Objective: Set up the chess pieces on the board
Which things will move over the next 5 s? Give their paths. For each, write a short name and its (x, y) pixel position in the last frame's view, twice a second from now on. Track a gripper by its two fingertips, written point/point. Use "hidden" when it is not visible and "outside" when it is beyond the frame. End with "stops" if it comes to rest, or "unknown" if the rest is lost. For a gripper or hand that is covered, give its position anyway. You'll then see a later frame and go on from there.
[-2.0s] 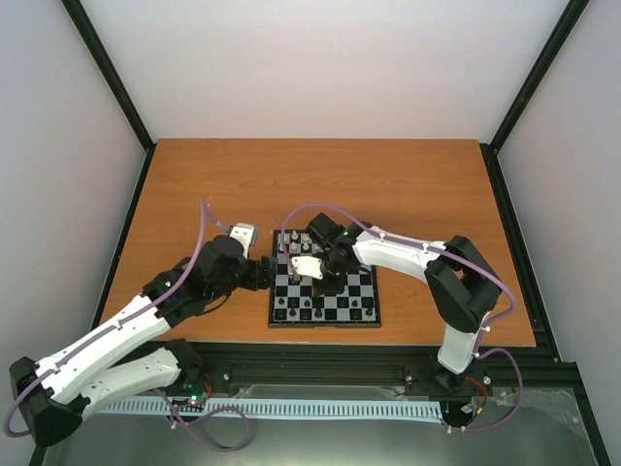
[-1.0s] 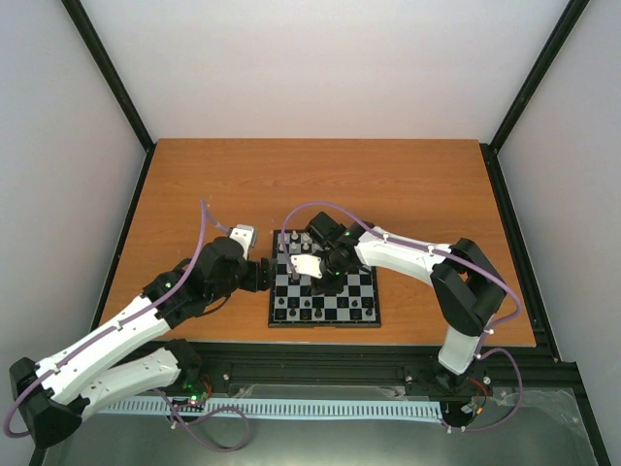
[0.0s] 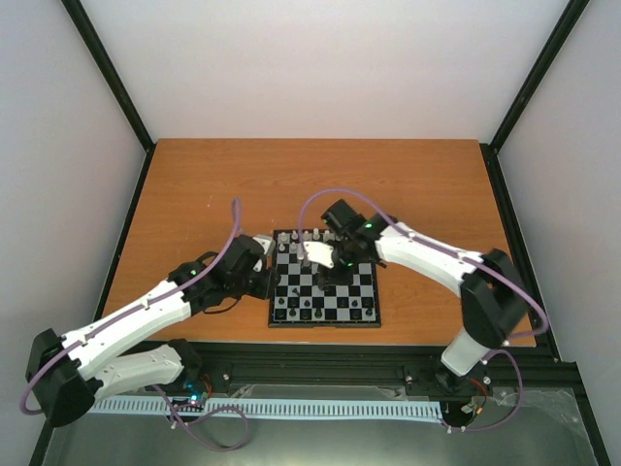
black pawn: (325, 284) (325, 284) (325, 284) hidden hidden (331, 290) (329, 290) (331, 299) stops
left gripper: (279, 275)/(276, 292) (291, 275)/(283, 293) (287, 271)/(280, 289) (286, 270)/(278, 288) (286, 270)/(278, 288) (286, 270)/(278, 288) (286, 270)/(278, 288) (286, 270)/(278, 288) (287, 270)/(279, 288) (307, 275)/(299, 290) (324, 278)/(316, 291)
right gripper: (319, 278)/(320, 287) (335, 278)/(336, 287) (325, 281)/(326, 289) (321, 282)/(322, 289) (327, 287)/(328, 293) (331, 287)/(332, 293) (328, 287)/(329, 293) (330, 296)/(331, 301) (330, 297)/(331, 305) (377, 245)/(371, 258) (401, 230)/(392, 243)

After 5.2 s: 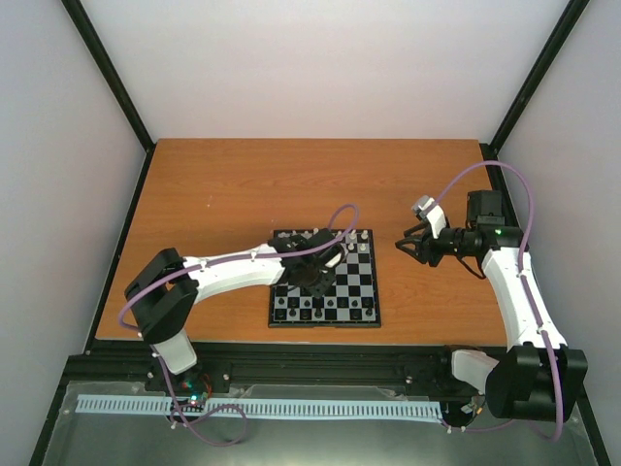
left gripper: (329, 279)/(321, 290) (330, 280)/(322, 291) (330, 280)/(322, 291) (331, 280)/(323, 291) (331, 283)/(324, 293) (329, 285)/(324, 293) (328, 285)/(324, 292) (329, 281)/(325, 287) (331, 276)/(327, 281) (332, 273)/(329, 278) (326, 268)/(323, 276)
right gripper: (404, 232)/(395, 245) (402, 234)/(394, 248) (401, 234)/(393, 248) (401, 235)/(393, 249) (400, 236)/(393, 249) (399, 237)/(392, 250) (399, 238)/(392, 250) (391, 235)/(384, 247) (372, 239)/(368, 249) (350, 254)/(350, 261) (334, 265)/(337, 270)

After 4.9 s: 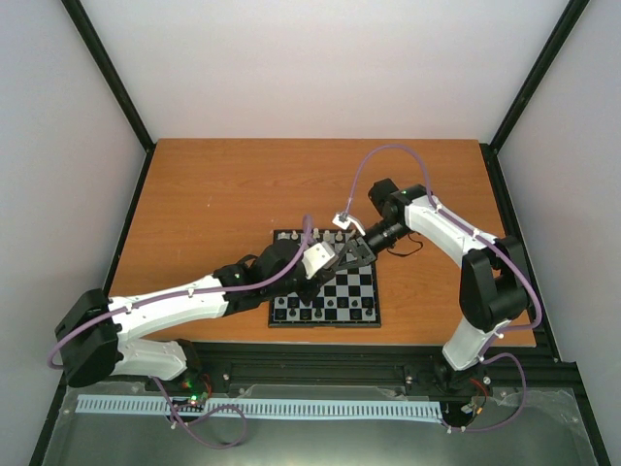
tall black chess piece: (332, 271) (342, 270) (335, 287) (332, 309) stops
left gripper: (333, 271)/(330, 276) (299, 257)/(297, 275) (286, 254)/(285, 275) (263, 243)/(269, 270) (271, 246)/(272, 268) (277, 250)/(276, 270) (285, 256)/(283, 277) (280, 254)/(279, 278) stops
right gripper: (332, 265)/(336, 270) (341, 267)/(343, 272) (333, 284)/(336, 290) (331, 306)/(333, 311) (331, 309)/(333, 315) (331, 306)/(334, 314) (335, 293)/(338, 302) (327, 283)/(330, 292) (319, 277)/(321, 286) (316, 277)/(318, 284) (323, 275)/(324, 281)

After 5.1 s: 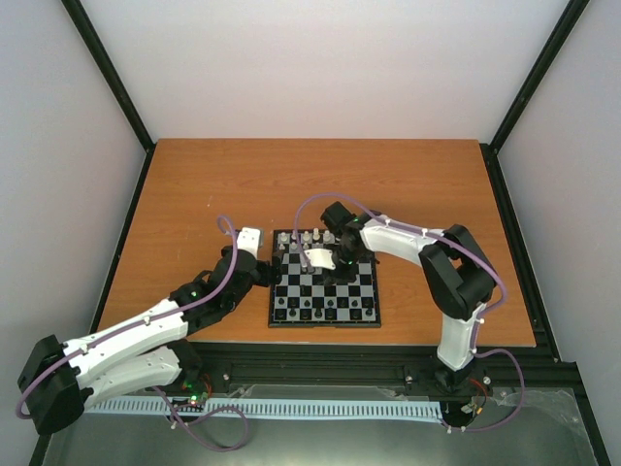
black bishop: (325, 277) (334, 266) (339, 259) (340, 257) (340, 257) (339, 253) (335, 249) hidden hidden hidden hidden
left gripper: (279, 256)/(278, 280) (300, 252)/(299, 271) (325, 248)/(324, 261) (341, 250)/(340, 260) (344, 252)/(343, 258) (342, 250)/(341, 255) (339, 269)/(337, 274) (346, 308)/(343, 313) stops
right gripper: (324, 275)/(325, 281) (334, 264)/(335, 269) (341, 257)/(342, 262) (343, 255)/(343, 260) (343, 254)/(343, 262) (351, 247)/(349, 258) (371, 234)/(366, 242) (379, 230)/(374, 238) stops

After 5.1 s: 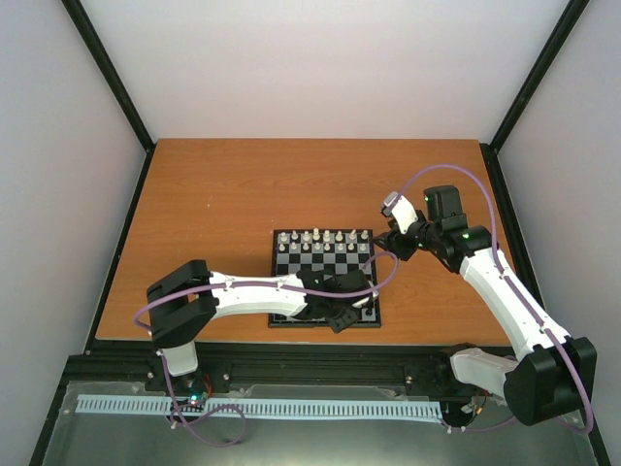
left gripper: (348, 310)/(343, 316) (317, 290)/(311, 300) (288, 271)/(282, 286) (269, 255)/(265, 278) (258, 252)/(255, 278) stops
right gripper: (378, 233)/(373, 241) (375, 242)/(370, 251) (357, 252)/(354, 262) (316, 263)/(318, 273) (302, 280)/(308, 289) (300, 284)/(306, 292) (299, 285)/(304, 292) (297, 284)/(303, 292) (300, 286)/(305, 293) stops

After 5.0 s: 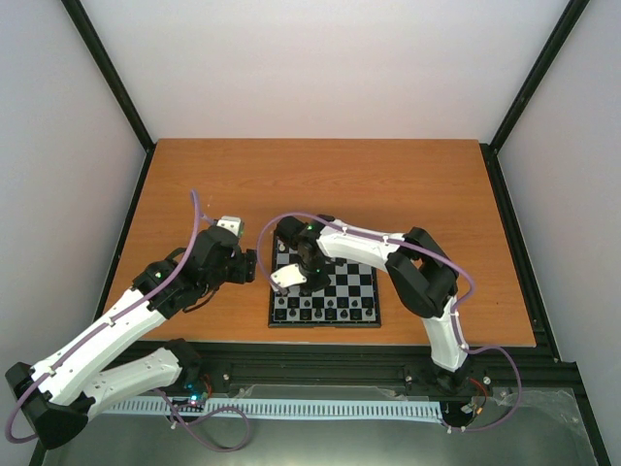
small black chess piece: (305, 290) (305, 290) (305, 291) (305, 292) (305, 293) (316, 279) (327, 265) (328, 260) stops
left gripper: (256, 252)/(253, 280) (257, 252)/(254, 279) (257, 251)/(254, 279) (257, 251)/(254, 279) (257, 251)/(254, 279) (287, 252)/(284, 272) (317, 253)/(314, 265) (324, 253)/(321, 263) (326, 252)/(324, 261) stops
right gripper: (302, 287)/(306, 293) (302, 288)/(306, 293) (303, 289)/(306, 294) (303, 290)/(306, 295) (303, 291)/(306, 296) (315, 277)/(317, 282) (327, 262)/(329, 267) (328, 258)/(330, 263) stops

